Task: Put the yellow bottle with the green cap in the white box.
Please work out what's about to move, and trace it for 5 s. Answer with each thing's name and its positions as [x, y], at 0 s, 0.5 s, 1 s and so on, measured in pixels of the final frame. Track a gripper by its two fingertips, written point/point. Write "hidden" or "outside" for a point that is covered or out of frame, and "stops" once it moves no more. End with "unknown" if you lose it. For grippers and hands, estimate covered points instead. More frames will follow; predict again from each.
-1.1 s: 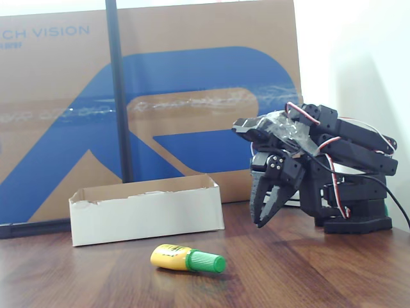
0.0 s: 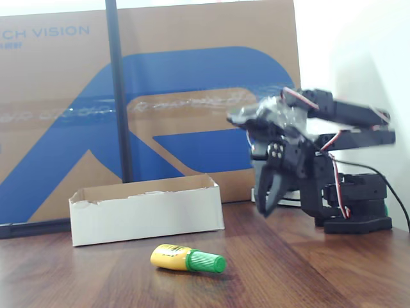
yellow bottle with green cap: [186, 259] [186, 259] [186, 259] [186, 259] [186, 259] [187, 259] [187, 259] [195, 255] [191, 224] [179, 179] [184, 174]
black robot gripper: [262, 214]/[266, 217] [245, 218]/[257, 221] [228, 222]/[248, 224] [209, 228]/[237, 230] [186, 239]/[224, 239] [176, 251]/[218, 249] [185, 267]/[222, 261] [198, 268]/[223, 261] [195, 236]/[212, 231] [177, 187]/[195, 187] [176, 179]/[191, 182]

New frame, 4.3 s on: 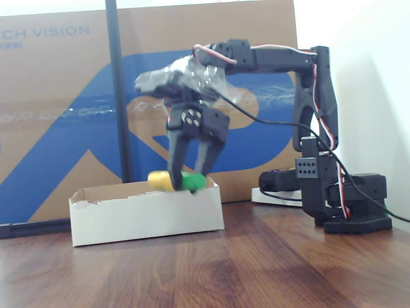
yellow bottle with green cap: [177, 182] [182, 176] [186, 171] [184, 169] [161, 177] hidden hidden hidden hidden hidden hidden
black robot gripper: [177, 191]/[196, 189] [177, 182]/[193, 184] [176, 174]/[189, 179] [169, 169]/[181, 177] [144, 179]/[158, 188] [148, 181]/[163, 190] [174, 174]/[181, 178] [197, 182]/[202, 185] [220, 200]/[224, 203] [243, 219]/[246, 222] [250, 223]/[254, 227]

